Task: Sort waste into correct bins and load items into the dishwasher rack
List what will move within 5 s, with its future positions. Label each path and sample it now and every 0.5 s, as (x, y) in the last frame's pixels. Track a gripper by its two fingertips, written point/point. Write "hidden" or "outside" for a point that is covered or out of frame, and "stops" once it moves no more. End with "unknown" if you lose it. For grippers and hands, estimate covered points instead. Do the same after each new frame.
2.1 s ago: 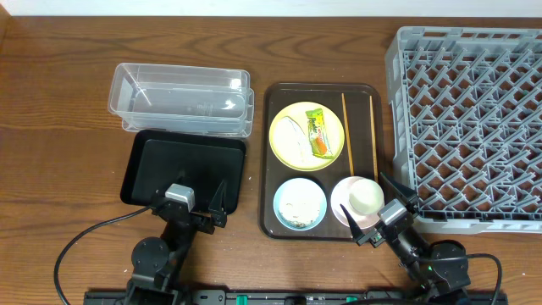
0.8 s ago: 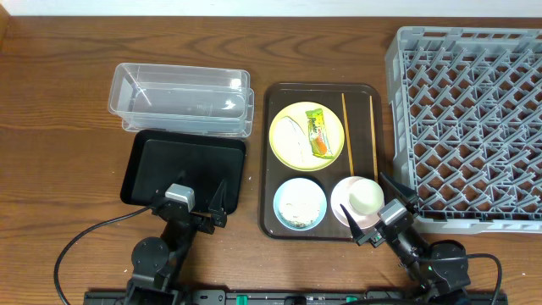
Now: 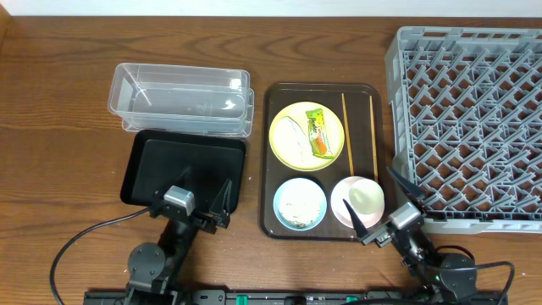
crumpled white napkin: (293, 140) (293, 140) (293, 140) (293, 140) hidden hidden hidden (210, 109) stops
green snack wrapper: (318, 133) (318, 133) (318, 133) (318, 133) (318, 133) (318, 133) (318, 133) (318, 133) (321, 137) (296, 132) (230, 112)
robot's left gripper: (192, 164)/(232, 182) (197, 140)/(239, 161) (251, 108)/(282, 124) (291, 137)/(323, 150) (296, 132)/(320, 139) (300, 133)/(301, 134) (231, 68)/(236, 68) (256, 84)/(283, 85) (316, 134)/(337, 140) (311, 120)/(312, 120) (214, 80)/(221, 79)
robot's right gripper: (345, 199)/(386, 168) (362, 187)/(407, 160) (344, 174)/(385, 149) (435, 142)/(481, 163) (426, 140)/(468, 161) (422, 140)/(463, 161) stops

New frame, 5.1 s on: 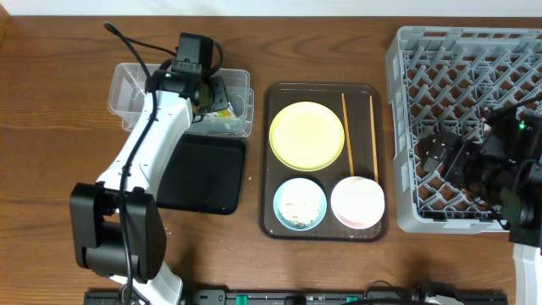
light blue bowl: (300, 204) (300, 204) (300, 204) (299, 204) (295, 204) (268, 180) (235, 160) (218, 155) (213, 152) (215, 157) (234, 172)
rice and food scraps: (300, 208) (300, 208) (300, 208) (300, 208) hidden (267, 185) (226, 172) (199, 182) (194, 182) stops
robot's left gripper: (208, 87)/(225, 84) (243, 119)/(270, 119) (303, 180)/(323, 186) (328, 212)/(343, 219) (333, 216)/(334, 216) (310, 172)/(311, 172) (240, 140)/(241, 140) (210, 136)/(210, 136) (207, 135)/(207, 134) (210, 137)/(210, 137) (219, 146)/(219, 145)

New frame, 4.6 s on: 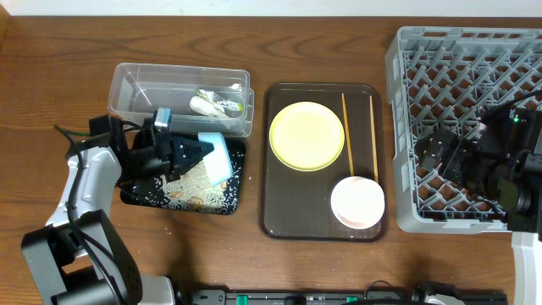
light blue bowl: (216, 158) (239, 175) (262, 191) (285, 208) (289, 200) (292, 199) stops
white cup: (365, 197) (365, 197) (365, 197) (365, 197) (365, 197) (366, 200) (367, 204) (328, 150) (299, 108) (304, 113) (304, 113)
robot's left gripper: (211, 139)/(211, 139) (230, 150)/(230, 149) (286, 177)/(287, 177) (310, 199)/(322, 206) (341, 162)/(365, 176) (359, 193)/(373, 203) (358, 194)/(359, 194) (317, 116)/(318, 116) (280, 109)/(280, 109) (285, 113)/(285, 113) (284, 113)/(284, 113)
robot's right gripper: (419, 141)/(459, 163) (419, 142)/(459, 164) (419, 143)/(459, 165) (419, 142)/(459, 164) (419, 143)/(459, 165) (419, 143)/(459, 165) (419, 144)/(459, 166) (394, 139)/(431, 142) (355, 154)/(366, 114) (318, 129)/(338, 97) (315, 131)/(319, 100)

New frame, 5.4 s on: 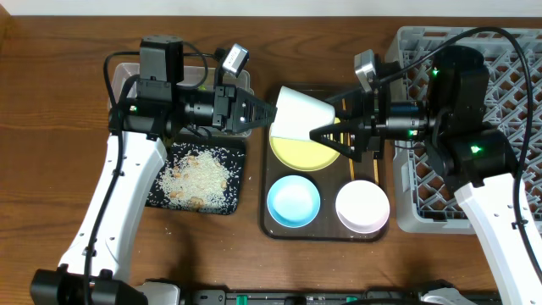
white cup: (302, 114) (341, 107) (449, 184) (436, 197) (433, 201) stops
robot's left gripper: (284, 113)/(284, 113) (285, 112)/(284, 113) (285, 112)/(284, 113) (286, 111)/(286, 112) (314, 140)/(331, 143) (301, 153)/(325, 161) (261, 115)/(300, 125) (239, 118)/(284, 129) (181, 101)/(230, 112) (182, 153)/(224, 165) (182, 167)/(223, 177)
robot's right gripper: (309, 130)/(313, 105) (350, 115)/(360, 106) (450, 181)/(473, 196) (438, 180)/(472, 205) (428, 151)/(464, 167) (425, 150)/(462, 162) stops

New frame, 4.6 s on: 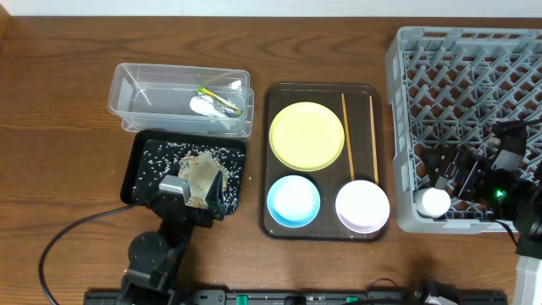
pale pink bowl: (362, 207) (362, 207) (362, 207) (362, 207) (372, 198) (395, 176) (418, 155) (469, 144) (512, 150) (479, 156) (450, 163)
robot's right gripper: (425, 149)/(462, 162) (425, 149)/(462, 162) (425, 149)/(462, 162) (403, 162)/(434, 174) (374, 213)/(393, 218) (381, 213)/(387, 215) (400, 189)/(400, 189) (515, 153)/(515, 153) (522, 154)/(522, 154) (468, 144)/(489, 144) (385, 143)/(413, 144)

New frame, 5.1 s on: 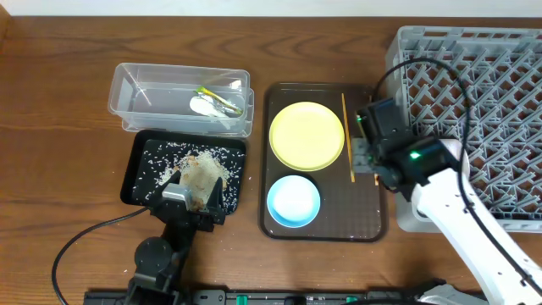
light blue bowl: (294, 202) (294, 202) (313, 196) (414, 129) (490, 82) (455, 99) (438, 103) stops
yellow plate: (307, 136) (307, 136) (307, 136) (307, 136) (307, 136) (307, 136) (307, 136) (301, 143) (310, 140) (478, 71) hidden
robot's right gripper: (358, 148)/(383, 149) (310, 192)/(329, 193) (337, 194)/(337, 194) (483, 95)/(483, 95) (508, 95)/(508, 95) (443, 108)/(464, 107) (341, 126)/(358, 127) (316, 161)/(333, 169) (344, 146)/(344, 146) (528, 104)/(528, 104) outside

